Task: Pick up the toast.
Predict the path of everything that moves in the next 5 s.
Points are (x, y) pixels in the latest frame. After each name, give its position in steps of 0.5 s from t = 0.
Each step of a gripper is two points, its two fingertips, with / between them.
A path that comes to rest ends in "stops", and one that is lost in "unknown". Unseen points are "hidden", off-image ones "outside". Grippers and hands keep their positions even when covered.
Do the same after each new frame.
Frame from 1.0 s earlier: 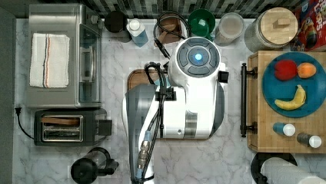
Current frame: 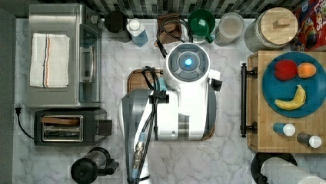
gripper: (179, 90)/(176, 85) (159, 98)/(157, 93) (134, 112)/(130, 97) (106, 128)/(101, 102) (85, 139)/(84, 112) (67, 135)/(69, 108) (60, 138)/(62, 111) (56, 128)/(62, 104) (54, 118)/(57, 108) (52, 119)/(53, 114) (53, 120)/(54, 115)

